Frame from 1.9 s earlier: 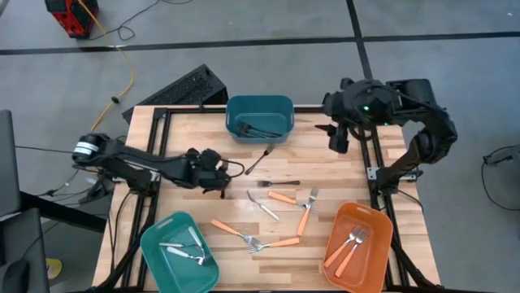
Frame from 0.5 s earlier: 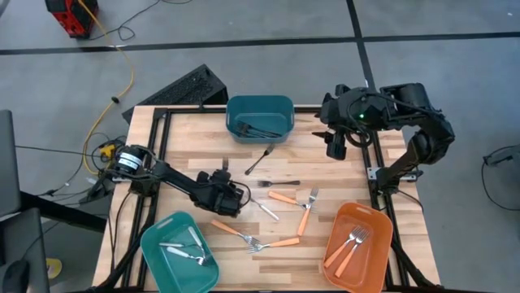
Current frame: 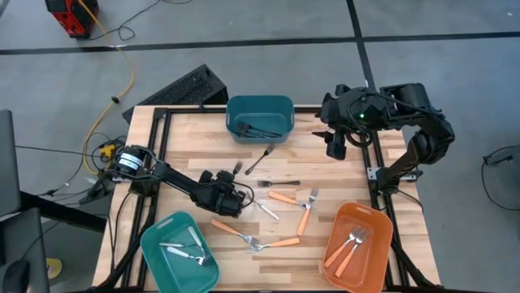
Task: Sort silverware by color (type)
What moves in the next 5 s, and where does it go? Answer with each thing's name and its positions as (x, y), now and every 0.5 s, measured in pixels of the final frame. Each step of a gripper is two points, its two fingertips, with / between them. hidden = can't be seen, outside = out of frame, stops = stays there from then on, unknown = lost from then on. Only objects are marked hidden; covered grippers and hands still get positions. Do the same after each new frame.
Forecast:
black fork: (229, 179) (234, 174) (231, 165) (236, 166) (238, 166) stops
robot's left gripper: (227, 180)/(227, 180) (233, 175)/(233, 175) (230, 167)/(230, 167) (235, 168)/(235, 168) (245, 162)/(245, 162) (247, 166)/(247, 166) (242, 168)/(242, 168) (241, 170)/(241, 170) (242, 170)/(242, 170) (242, 169)/(242, 169) (243, 162)/(243, 163)
robot's right gripper: (313, 134)/(316, 117) (314, 134)/(316, 117) (327, 137)/(330, 122) (302, 155)/(305, 141) (279, 163)/(280, 149) (260, 165)/(260, 150) (248, 169)/(246, 153) (245, 170)/(242, 154) (241, 169)/(238, 155) (234, 168)/(234, 167) (233, 161)/(233, 161)

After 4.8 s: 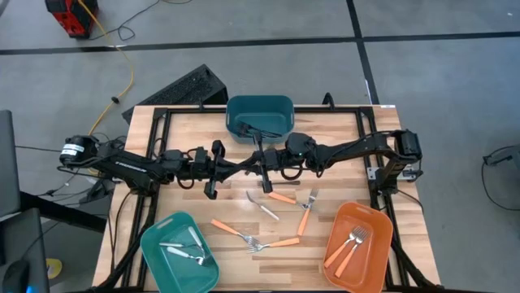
black fork: (241, 167) (241, 159) (243, 153) hidden hidden hidden hidden hidden hidden hidden hidden
robot's left gripper: (242, 168)/(242, 168) (244, 160)/(245, 166) (240, 154)/(242, 163) (220, 142)/(223, 150) (213, 139)/(217, 147) stops
robot's right gripper: (234, 165)/(234, 165) (233, 157)/(233, 157) (235, 148)/(235, 148) (243, 130)/(243, 130) (251, 111)/(251, 111) (256, 114)/(256, 114) (260, 117)/(260, 117) (261, 114)/(261, 114) (261, 116)/(261, 116) (260, 117)/(262, 114) (255, 122)/(260, 115)

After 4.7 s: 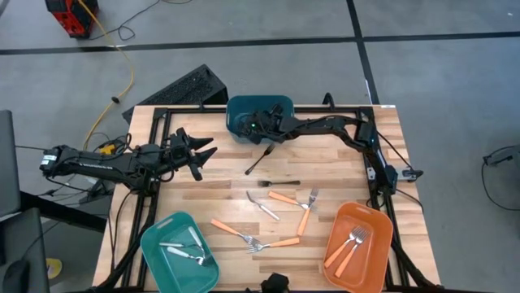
robot's left gripper: (213, 140)/(217, 148) (213, 140)/(217, 148) (222, 150)/(226, 157) (240, 159)/(243, 167) (264, 170)/(266, 179) (275, 178)/(276, 187) (276, 179)/(277, 188) (279, 178)/(279, 187) (276, 180)/(275, 188) (273, 183)/(273, 184) (277, 181)/(277, 181)
robot's right gripper: (259, 118)/(261, 115) (254, 115)/(260, 107) (284, 101)/(290, 92) (336, 124)/(342, 113) (333, 159)/(336, 148) (334, 173)/(336, 163) stops

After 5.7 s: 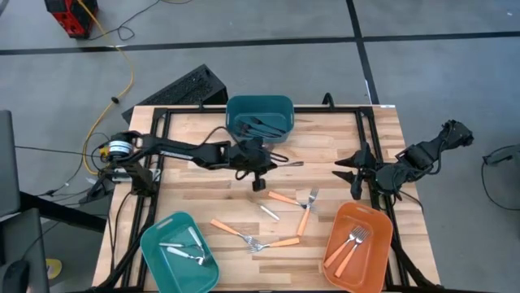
black fork: (282, 166) (248, 151) (247, 151) (246, 151) (249, 153) (253, 156) stops
robot's left gripper: (276, 167)/(276, 167) (251, 150)/(251, 150) (238, 148)/(238, 148) (243, 152)/(243, 152) (248, 154)/(248, 154) (252, 159)/(252, 159) stops
robot's right gripper: (332, 172)/(335, 163) (331, 170)/(334, 161) (329, 157)/(336, 148) (313, 153)/(318, 144) (297, 142)/(302, 132) (267, 148)/(271, 133) (251, 155)/(253, 139) (256, 160)/(257, 144) (254, 161)/(254, 145) (253, 159)/(254, 143) (253, 153)/(253, 152)

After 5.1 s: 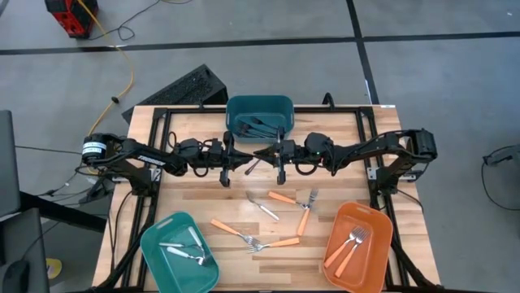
black fork: (255, 156) (256, 153) (257, 147) (262, 134) (263, 124) (258, 125) hidden hidden hidden hidden hidden
robot's left gripper: (253, 157)/(253, 158) (253, 155)/(254, 157) (251, 147)/(251, 157) (234, 137)/(237, 149) (216, 126)/(222, 137) (212, 128)/(218, 138) stops
robot's right gripper: (253, 154)/(253, 152) (253, 153)/(253, 151) (255, 144)/(256, 143) (261, 128)/(261, 127) (263, 116)/(263, 115) (256, 115)/(257, 114) (259, 116)/(259, 115) (260, 118)/(261, 117) (259, 120)/(260, 118) (256, 124)/(259, 120) (253, 125)/(258, 116)

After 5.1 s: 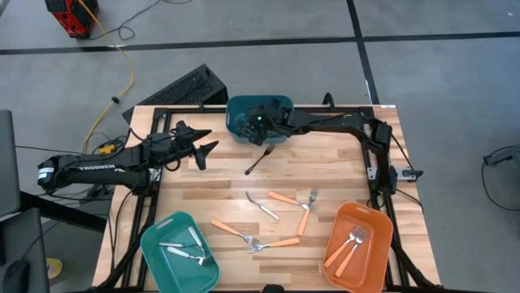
black fork: (260, 159) (260, 159) (260, 159) (260, 159) (260, 159) (260, 159) (260, 159) (260, 159) (261, 162) (262, 168) (266, 171)
robot's left gripper: (212, 132)/(218, 141) (212, 134)/(216, 144) (226, 148)/(231, 158) (241, 153)/(248, 162) (254, 150)/(261, 159) (255, 151)/(263, 161) (254, 157)/(262, 166) (255, 156)/(263, 165) (256, 162)/(260, 166) (260, 166)/(260, 166) (266, 177)/(266, 177)
robot's right gripper: (252, 123)/(257, 114) (297, 104)/(302, 94) (326, 127)/(331, 118) (321, 134)/(326, 126) stops

